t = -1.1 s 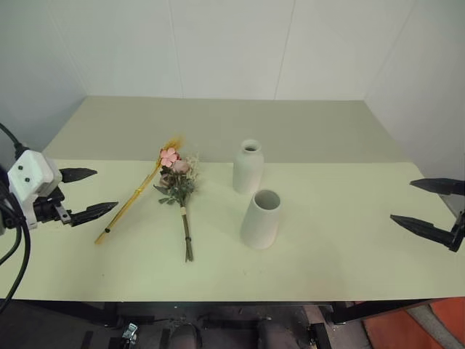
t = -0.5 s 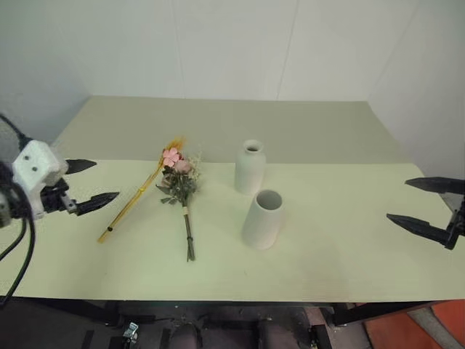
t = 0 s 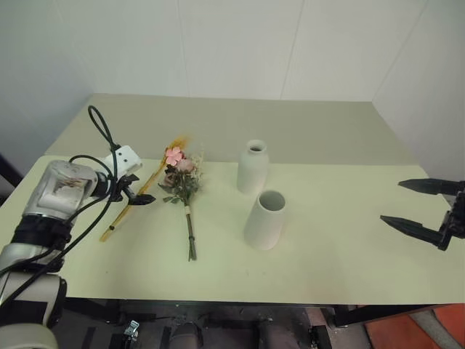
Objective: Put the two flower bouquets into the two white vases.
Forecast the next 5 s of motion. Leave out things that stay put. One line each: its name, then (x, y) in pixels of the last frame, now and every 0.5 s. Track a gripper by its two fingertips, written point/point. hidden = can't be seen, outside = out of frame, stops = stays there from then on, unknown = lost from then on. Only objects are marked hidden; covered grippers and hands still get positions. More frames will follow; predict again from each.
yellow wheat bouquet with pink flower: (149, 182) (150, 182) (145, 104) (160, 51) (187, 45) (214, 52) (233, 63) (242, 84) (250, 106) (255, 109) (255, 109)
left gripper: (139, 179)/(155, 199) (155, 188)/(161, 193) (146, 127)/(148, 130) (170, 53)/(174, 54) (203, 47)/(206, 46) (231, 58)/(234, 57) (248, 71)/(252, 72) (251, 87)/(263, 96) (255, 103)/(274, 120) (221, 108)/(240, 128) (177, 139)/(197, 153)
right gripper: (397, 184)/(380, 217) (401, 186)/(381, 220) (401, 186)/(381, 219) (399, 184)/(377, 217) (401, 195)/(374, 228) (403, 197)/(375, 230) (407, 198)/(378, 231) (412, 193)/(381, 225) (417, 187)/(384, 219) (410, 185)/(380, 216) (406, 179)/(378, 210)

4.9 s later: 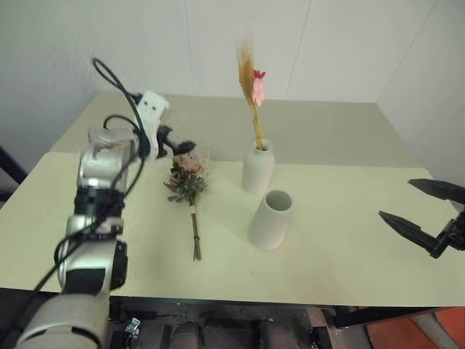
pink rose bouquet with greenery: (187, 196) (187, 196) (187, 196) (190, 194) (153, 115) (197, 93) (241, 71) (276, 76) (288, 114) (277, 138) (277, 138)
left gripper: (172, 129)/(195, 145) (196, 177)/(203, 185) (199, 195)/(208, 212) (192, 198)/(194, 202) (158, 137)/(161, 140) (207, 121)/(210, 124) (256, 105)/(259, 108) (287, 121)/(290, 125) (284, 156)/(290, 170) (244, 165)/(256, 193) (184, 166)/(197, 196)
right gripper: (408, 181)/(379, 212) (400, 172)/(376, 203) (405, 173)/(380, 206) (407, 174)/(381, 208) (429, 175)/(403, 210) (444, 190)/(423, 226) (459, 205)/(442, 242) (464, 213)/(448, 250) (464, 215)/(445, 253) (459, 210)/(438, 248) (444, 198)/(427, 234)

